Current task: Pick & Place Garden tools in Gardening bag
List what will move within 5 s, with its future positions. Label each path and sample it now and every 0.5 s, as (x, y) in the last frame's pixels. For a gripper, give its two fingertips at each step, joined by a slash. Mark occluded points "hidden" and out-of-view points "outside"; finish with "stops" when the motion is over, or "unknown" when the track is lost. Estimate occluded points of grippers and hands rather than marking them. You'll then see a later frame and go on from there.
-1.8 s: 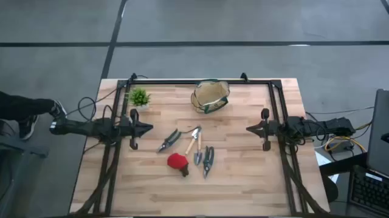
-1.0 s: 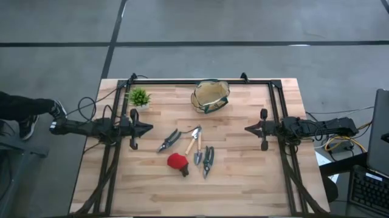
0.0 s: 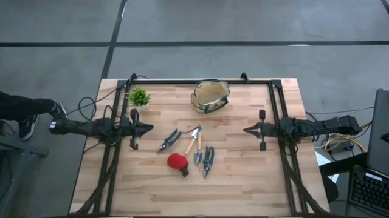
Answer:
robot's right gripper: (243, 130)/(243, 130) (244, 121)/(244, 121) (245, 121)/(245, 120) (244, 122)/(244, 122) (242, 123)/(242, 123) (229, 130)/(229, 127) (204, 147)/(204, 138) (184, 158)/(184, 147) (179, 162)/(179, 152) (180, 161)/(180, 154) (180, 157)/(180, 157)

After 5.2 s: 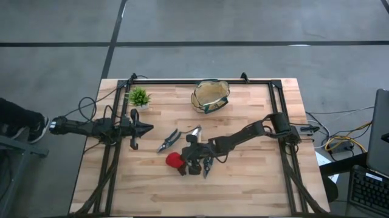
red spray bottle: (176, 162) (176, 162) (176, 162) (178, 159) (180, 154) (186, 147) (195, 137) (202, 130) stops
robot's right gripper: (180, 157)/(180, 157) (180, 157)/(180, 157) (180, 157)/(180, 157) (181, 156)/(181, 156) (182, 150)/(182, 150) (187, 143)/(187, 142) (198, 132)/(198, 132) (205, 127)/(205, 127) stops

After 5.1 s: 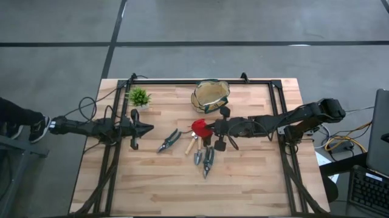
red spray bottle: (202, 130) (203, 127) (209, 99) (214, 85) (209, 94) (211, 98) stops
robot's right gripper: (205, 127)/(205, 127) (206, 122)/(206, 122) (212, 96)/(212, 96) (216, 83)/(216, 83) (210, 87)/(213, 83) (203, 104)/(206, 97) (200, 121)/(202, 112) (200, 130)/(201, 121) (202, 145)/(202, 136) stops

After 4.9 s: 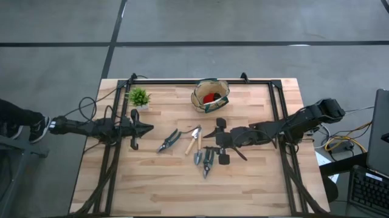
robot's right gripper: (204, 147)/(203, 138) (204, 147)/(203, 138) (204, 147)/(203, 138) (204, 147)/(203, 138) (204, 147)/(204, 138) (204, 147)/(204, 138) (204, 146)/(204, 137) (205, 147)/(205, 139) (210, 156)/(209, 148) (214, 153)/(215, 147) (212, 153)/(215, 148)

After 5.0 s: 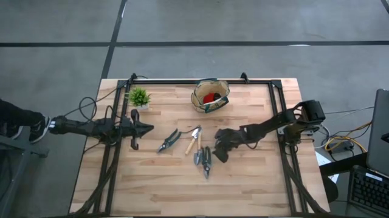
dark green pruning shears: (207, 162) (205, 162) (204, 163) (202, 163) (203, 163) (205, 159) (205, 160) (205, 160) (205, 160) (205, 160) (205, 149)
narrow wooden-handled trowel: (198, 150) (196, 149) (193, 149) (191, 149) stops
robot's right gripper: (212, 153)/(215, 148) (207, 155)/(208, 151) (203, 157)/(205, 152) (199, 157)/(200, 153) (199, 157)/(200, 153) (198, 154)/(199, 154) (197, 151)/(197, 151) (201, 155)/(201, 155) (195, 164)/(195, 158) (195, 166)/(195, 159) (197, 160)/(197, 159)

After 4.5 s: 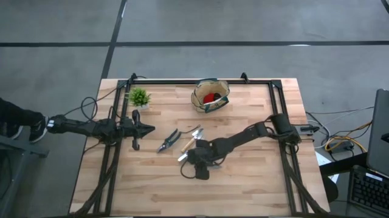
dark green pruning shears: (205, 160) (205, 149) (205, 137) (208, 124) (216, 111) (224, 97) (226, 94) (223, 91) (221, 92) (221, 93) (223, 94)
robot's right gripper: (195, 166)/(195, 159) (197, 160)/(197, 159) (194, 143)/(194, 142) (200, 115)/(201, 114) (210, 94)/(211, 93) (215, 90)/(215, 90) (222, 88)/(223, 88) (216, 84)/(217, 83) (213, 85)/(214, 84) (214, 87)/(216, 85) (219, 89)/(221, 87)

